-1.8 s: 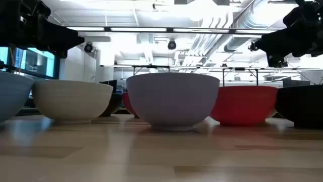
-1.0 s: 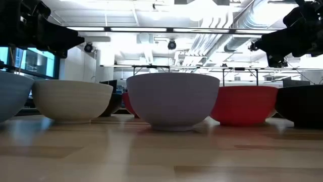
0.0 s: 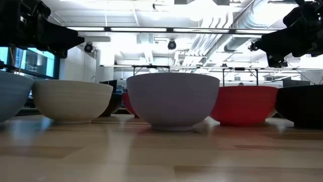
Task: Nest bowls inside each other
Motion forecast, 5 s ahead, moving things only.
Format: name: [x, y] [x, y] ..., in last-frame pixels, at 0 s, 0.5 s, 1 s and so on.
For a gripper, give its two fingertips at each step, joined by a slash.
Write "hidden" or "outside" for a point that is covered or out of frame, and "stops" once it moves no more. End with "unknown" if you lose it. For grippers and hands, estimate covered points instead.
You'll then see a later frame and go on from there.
robot's left gripper: [84, 40]/[78, 34] [84, 40]/[78, 34] [84, 40]/[78, 34] [82, 35]/[75, 27] [82, 36]/[76, 25] [83, 36]/[77, 26] [81, 33]/[72, 25] stops
robot's right gripper: [261, 40]/[255, 45] [261, 40]/[255, 45] [261, 40]/[255, 45] [261, 40]/[255, 45] [260, 36]/[255, 43] [261, 17]/[255, 24] [249, 46]/[250, 52] [258, 69]/[262, 71] [255, 81]/[260, 82] [257, 87]/[260, 87] [256, 97]/[259, 97]

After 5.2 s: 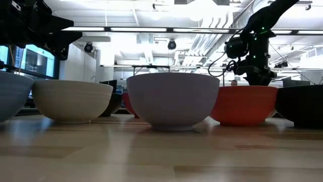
cream bowl: [257, 106] hidden hidden [219, 72] [194, 75] hidden hidden hidden hidden hidden hidden
robot's left gripper: [81, 34]/[73, 25] [81, 34]/[73, 25] [81, 39]/[73, 30] [81, 39]/[73, 30] [81, 39]/[73, 30] [81, 39]/[73, 31] [81, 40]/[73, 31] [81, 40]/[73, 31] [82, 28]/[74, 19] [86, 35]/[82, 26] [91, 45]/[94, 40]
robot's right gripper: [255, 99]/[258, 99] [251, 101]/[252, 101] [246, 91]/[246, 91] [231, 69]/[231, 69] [204, 73]/[204, 73] [200, 91]/[200, 91] [197, 97]/[197, 97] [193, 87]/[196, 88] [185, 43]/[186, 48] outside outside

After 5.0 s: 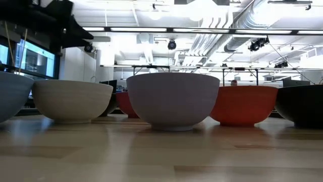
dark green bowl: [99, 104] [99, 104] [99, 104] [99, 104] [99, 104] [99, 104] [98, 104] [98, 103] [105, 90] [127, 58] [166, 64]
robot's left gripper: [91, 45]/[94, 40] [92, 68]/[97, 66] [90, 88]/[95, 88] [88, 94]/[91, 94] [85, 95]/[88, 95] [85, 95]/[87, 95] [89, 95]/[89, 95] [90, 90]/[90, 90] [97, 79]/[97, 79] [117, 54]/[117, 54] [154, 62]/[154, 62]

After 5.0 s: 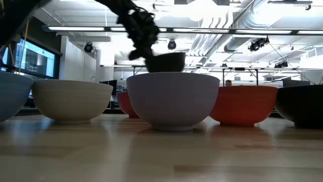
dark green bowl: [166, 64] [186, 75] [186, 81] hidden hidden hidden hidden hidden hidden hidden hidden
dark red bowl: [139, 105] [139, 105] [139, 105] [137, 105] [134, 105] [134, 105] stops
robot's left gripper: [154, 62]/[154, 62] [172, 73]/[172, 73] [173, 76]/[173, 76] [170, 82]/[170, 82] [169, 83]/[169, 83] [169, 83]/[169, 83] [171, 81]/[173, 79] [141, 80]/[142, 78] [143, 79]/[143, 77] [138, 95]/[136, 94] [135, 97]/[135, 96]

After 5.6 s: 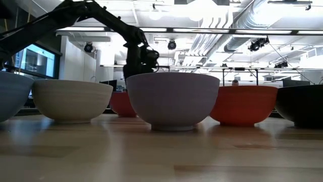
dark red bowl: [129, 104] [140, 84] [150, 63] [164, 55] [178, 49] [180, 60] [179, 74] [171, 82] [168, 82] [166, 81] [164, 80]
robot's left gripper: [130, 96]/[130, 96] [138, 77]/[138, 77] [145, 63]/[145, 63] [160, 52]/[160, 52] [173, 48]/[173, 48] [172, 54]/[172, 54] [174, 69]/[174, 69] [163, 76]/[163, 76] [160, 76]/[160, 76] [160, 76]/[160, 76] [160, 86]/[160, 86]

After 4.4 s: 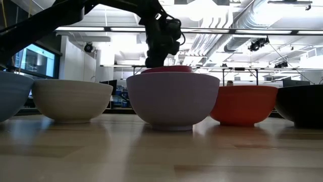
robot's left gripper: [160, 76]/[160, 76] [159, 86]/[159, 86] [159, 84]/[159, 84] [162, 76]/[162, 74] [145, 36]/[145, 33] outside outside outside outside outside outside
robot's right gripper: outside outside outside outside [237, 4]/[237, 9] [245, 48]/[246, 51] [241, 73]/[244, 76] [244, 83]/[248, 87] [247, 94]/[251, 96] [245, 95]/[245, 95] [244, 94]/[245, 95]

